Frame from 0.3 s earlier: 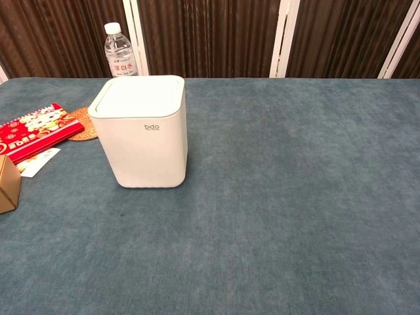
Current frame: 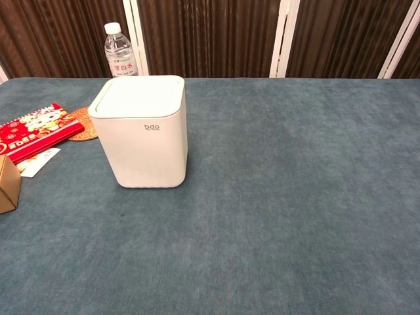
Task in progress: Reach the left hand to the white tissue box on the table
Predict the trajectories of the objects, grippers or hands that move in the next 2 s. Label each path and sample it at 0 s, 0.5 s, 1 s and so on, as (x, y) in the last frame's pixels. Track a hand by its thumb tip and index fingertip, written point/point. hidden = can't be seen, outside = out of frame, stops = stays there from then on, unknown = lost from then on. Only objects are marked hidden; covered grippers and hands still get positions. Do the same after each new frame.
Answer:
white bin lid: (139, 95) (139, 95) (139, 95) (139, 95) (136, 85)
left robot hand: outside (41, 152)/(77, 93) (89, 142)/(116, 95) (106, 152)/(132, 102) (108, 139)/(136, 84)

